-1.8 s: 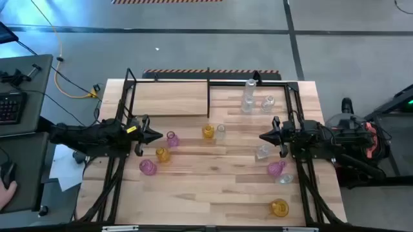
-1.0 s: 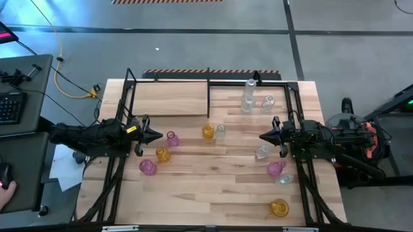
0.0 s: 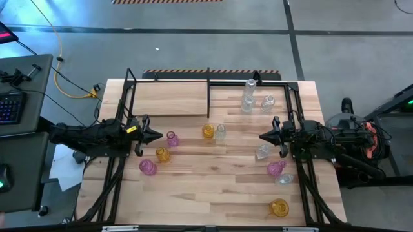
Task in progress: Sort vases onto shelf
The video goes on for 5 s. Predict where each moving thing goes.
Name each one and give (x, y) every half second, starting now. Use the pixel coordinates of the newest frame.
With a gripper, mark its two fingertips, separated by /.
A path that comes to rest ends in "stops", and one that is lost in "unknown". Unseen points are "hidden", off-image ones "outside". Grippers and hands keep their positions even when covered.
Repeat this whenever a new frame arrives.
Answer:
robot's left gripper: (163, 136)/(163, 136) (163, 136)/(163, 136) (163, 136)/(163, 136) (163, 136)/(163, 136) (163, 136)/(163, 136) (163, 136)/(163, 136) (163, 136)/(163, 136) (163, 136)/(163, 136) (163, 136)/(163, 136) (163, 136)/(163, 136) (159, 116)/(159, 116)
robot's right gripper: (259, 136)/(259, 136) (259, 136)/(259, 136) (259, 136)/(259, 136) (259, 136)/(259, 136) (259, 136)/(259, 136) (268, 125)/(268, 125) (272, 123)/(272, 123) (242, 99)/(242, 99) (230, 85)/(230, 85) (231, 92)/(231, 92) (232, 89)/(232, 89)

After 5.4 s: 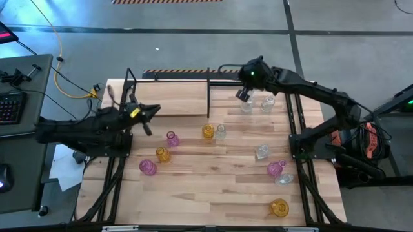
robot's left gripper: (161, 106)/(162, 107) (170, 100)/(173, 104) stops
robot's right gripper: (241, 78)/(241, 78) (243, 84)/(246, 79) (243, 78)/(247, 73) (248, 80)/(252, 76) (246, 78)/(250, 74) (244, 79)/(251, 74) (245, 88)/(251, 83) (243, 88)/(249, 83) (246, 88)/(250, 85) (247, 86)/(247, 86) (246, 88)/(246, 87)

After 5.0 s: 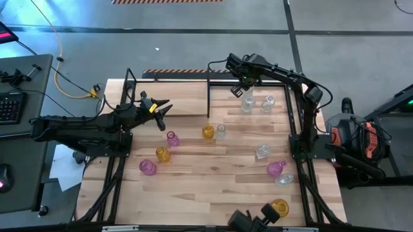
clear glass vase: (248, 88) (243, 86) (232, 76) (212, 78) (195, 86) (191, 94) (191, 98) (191, 99) stops
robot's left gripper: (170, 101)/(173, 105) (170, 101)/(173, 105) (170, 103)/(172, 107) (170, 104)/(172, 108) (170, 104)/(172, 108) (169, 104)/(172, 107) (174, 102)/(177, 106) (180, 100)/(182, 103) (181, 102)/(183, 105) (181, 101)/(183, 104) (184, 103)/(185, 105)
robot's right gripper: (246, 88)/(246, 87) (241, 85)/(241, 85) (235, 77)/(236, 76) (217, 76)/(217, 76) (198, 87)/(198, 87) (194, 96)/(194, 95) stops

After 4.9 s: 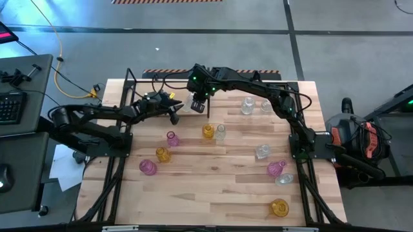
clear glass vase: (191, 101) (193, 101) (195, 101) (194, 101) (195, 101) (196, 101) (197, 101) (197, 101) (196, 100) (197, 103) (199, 106)
robot's left gripper: (183, 103)/(184, 105) (188, 104)/(188, 104) (191, 105)/(191, 105) (191, 106)/(191, 106) (192, 109)/(192, 109) (194, 106)/(194, 106) (193, 107)/(193, 107) stops
robot's right gripper: (194, 99)/(194, 99) (195, 99)/(195, 99) (196, 99)/(196, 98) (194, 98)/(195, 96) (196, 98)/(196, 97) (197, 99)/(198, 97) (196, 99)/(197, 96) (196, 99)/(198, 95) (194, 95)/(196, 91) (193, 90)/(195, 86) (201, 97)/(202, 96)

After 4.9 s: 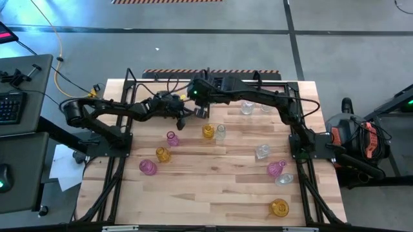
clear glass vase: (199, 106) (202, 107) (201, 107) (202, 103) (201, 100) (201, 96) (200, 93) stops
robot's left gripper: (194, 112)/(194, 112) (168, 103)/(168, 103) (157, 103)/(157, 103) stops
robot's right gripper: (198, 97)/(199, 94) (201, 101)/(201, 100) (198, 103)/(198, 103) (199, 102)/(199, 102) (199, 101)/(199, 101) (199, 97)/(199, 97) (199, 93)/(199, 93) (199, 90)/(199, 90) (199, 88)/(199, 88) (199, 97)/(199, 97) (201, 92)/(201, 92)

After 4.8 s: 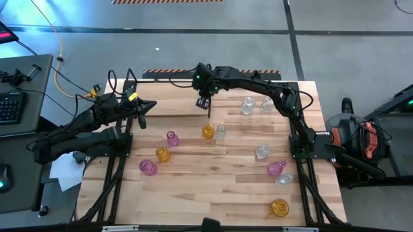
robot's right gripper: (201, 94)/(201, 94) (199, 90)/(199, 90) (197, 91)/(197, 91) (195, 91)/(195, 91) (196, 86)/(196, 86) (205, 79)/(205, 79) (204, 80)/(204, 80) (203, 82)/(203, 82) stops

